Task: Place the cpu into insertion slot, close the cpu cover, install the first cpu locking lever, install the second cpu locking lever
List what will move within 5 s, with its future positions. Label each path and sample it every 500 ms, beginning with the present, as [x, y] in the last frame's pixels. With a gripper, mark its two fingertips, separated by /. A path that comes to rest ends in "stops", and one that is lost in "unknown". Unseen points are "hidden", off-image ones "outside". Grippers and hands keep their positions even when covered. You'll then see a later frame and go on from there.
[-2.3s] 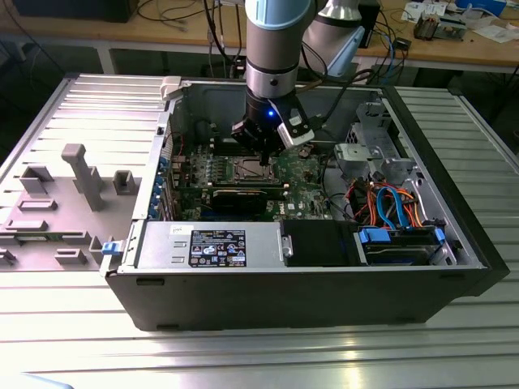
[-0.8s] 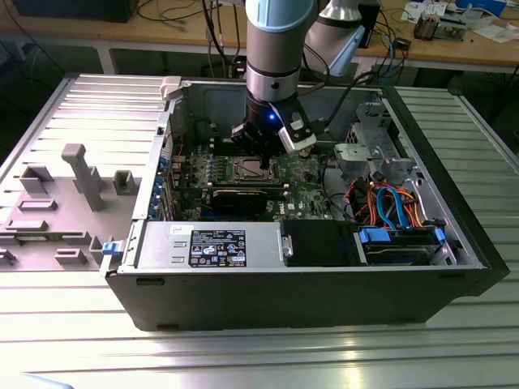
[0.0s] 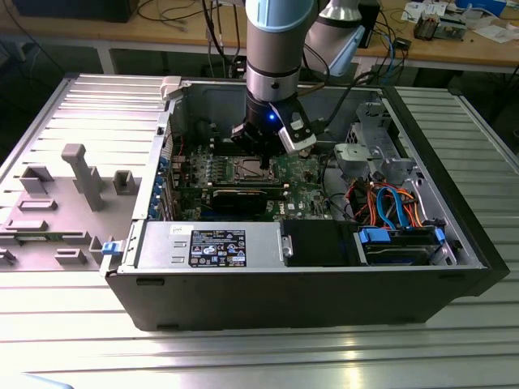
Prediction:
gripper: [265, 165]/[264, 165] [264, 168]/[264, 168] [261, 171]/[260, 171] [257, 173]/[257, 173] [254, 173]/[253, 173] [250, 174]/[249, 174] [244, 176]/[243, 176] [238, 177]/[238, 177] stops

